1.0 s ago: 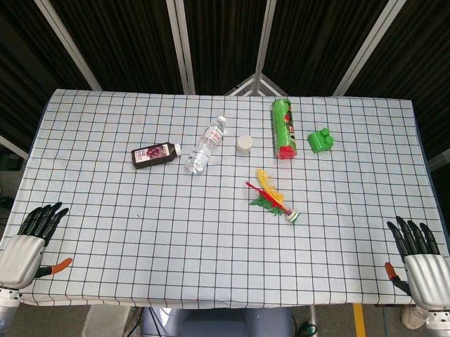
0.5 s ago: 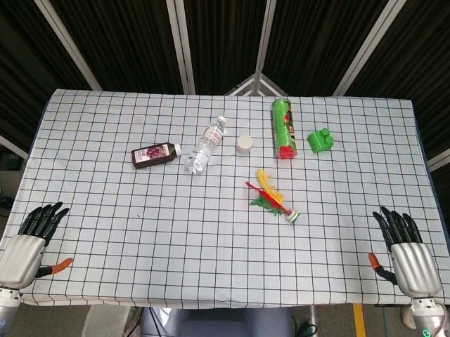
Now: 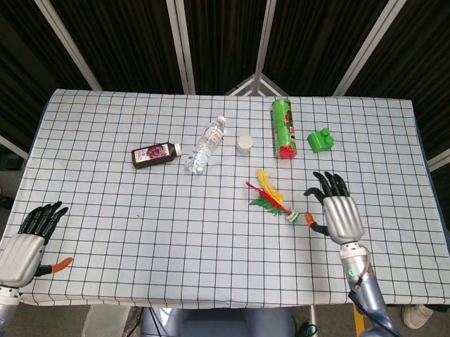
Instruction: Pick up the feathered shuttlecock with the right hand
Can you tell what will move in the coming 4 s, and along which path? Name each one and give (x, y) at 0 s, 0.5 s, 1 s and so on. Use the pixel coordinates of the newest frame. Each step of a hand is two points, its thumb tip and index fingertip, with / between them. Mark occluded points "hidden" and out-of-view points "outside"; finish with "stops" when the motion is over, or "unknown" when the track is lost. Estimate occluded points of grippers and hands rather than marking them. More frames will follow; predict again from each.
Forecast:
colorful feathered shuttlecock: (272, 198) (272, 198) (272, 198) (272, 198) (270, 198) (270, 196) (280, 195) (305, 204) (304, 205)
right robot hand: (307, 213)/(304, 194) (262, 197)/(261, 183) (255, 199)/(255, 185) (262, 198)/(263, 191) (260, 200)/(261, 194) (267, 195)/(268, 190) (285, 195)/(287, 183) (311, 204)/(316, 192) (310, 206)/(314, 194)

